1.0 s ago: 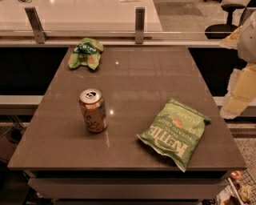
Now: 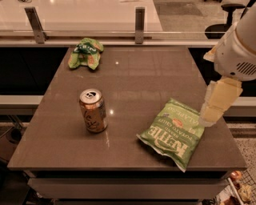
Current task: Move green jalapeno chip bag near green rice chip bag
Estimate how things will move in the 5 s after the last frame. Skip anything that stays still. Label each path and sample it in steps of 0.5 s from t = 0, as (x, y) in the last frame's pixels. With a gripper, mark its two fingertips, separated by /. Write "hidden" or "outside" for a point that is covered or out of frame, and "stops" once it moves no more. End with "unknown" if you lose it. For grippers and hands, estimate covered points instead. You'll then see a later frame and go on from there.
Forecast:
green Kettle jalapeno chip bag: (174, 132) (174, 132) (174, 132) (171, 129) (168, 127) (167, 125) (167, 124) (171, 118) (183, 98) (189, 71) (176, 51)
robot gripper: (206, 123)/(204, 57) (189, 133)/(193, 74) (173, 143)/(182, 91) (168, 140)/(175, 101) (164, 138)/(169, 110) (161, 135)/(164, 119) (162, 132)/(164, 126) (166, 126)/(167, 120) (178, 107)/(179, 102) (182, 80)/(184, 75) (169, 60)/(171, 56)

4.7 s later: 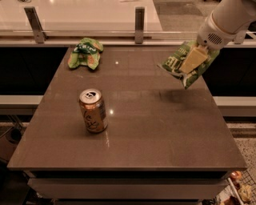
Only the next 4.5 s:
green Kettle jalapeno chip bag: (189, 62) (170, 46) (158, 38) (150, 36) (142, 33) (139, 35) (135, 36) (132, 38) (132, 37) (135, 45)
robot gripper: (182, 71)/(184, 67) (163, 54)/(164, 50) (151, 46)/(153, 43) (144, 43)/(145, 40) (137, 40)/(138, 37) (133, 41)/(135, 38) (130, 43)/(131, 39) (127, 43)/(129, 40) (127, 43)/(128, 40) (126, 48)/(130, 35)

